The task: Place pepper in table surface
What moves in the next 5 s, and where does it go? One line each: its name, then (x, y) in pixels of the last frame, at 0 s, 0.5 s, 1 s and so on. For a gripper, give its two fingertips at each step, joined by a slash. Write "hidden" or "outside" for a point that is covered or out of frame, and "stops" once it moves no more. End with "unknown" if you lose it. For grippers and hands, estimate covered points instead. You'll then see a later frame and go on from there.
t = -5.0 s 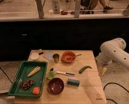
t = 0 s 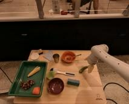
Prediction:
green pepper: (84, 69) (85, 69) (85, 70) (85, 70) (85, 70) (85, 70) (85, 71) (85, 71) stops
robot's right gripper: (89, 73)/(85, 61) (88, 73)/(84, 62) (88, 74)/(85, 63) (89, 74)/(85, 63) (89, 74)/(85, 63) (89, 75)/(86, 64) (90, 75)/(86, 64) (90, 75)/(87, 64) (90, 74)/(87, 67) (90, 71)/(89, 69) (91, 71)/(90, 70)

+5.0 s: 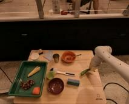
green pepper: (85, 72) (85, 73) (85, 74) (84, 74) (84, 75) (84, 76) (84, 77) (84, 78) (83, 79) (83, 80) (83, 81)
robot's right gripper: (91, 71)/(90, 70) (91, 71)/(90, 70) (90, 72)/(90, 71) (89, 73)/(89, 72) (88, 75)/(87, 74) (87, 76)/(87, 75) (87, 77)/(86, 76) (87, 78)/(86, 76) (87, 78)/(86, 76) (88, 78)/(87, 76) (88, 79)/(87, 76)

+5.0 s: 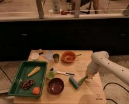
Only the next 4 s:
robot's right gripper: (88, 79)/(87, 76) (88, 79)/(87, 77) (89, 80)/(87, 77) (89, 80)/(87, 77) (89, 81)/(87, 77) (90, 81)/(88, 77) (90, 82)/(88, 77) (91, 83)/(88, 77) (92, 84)/(88, 76)

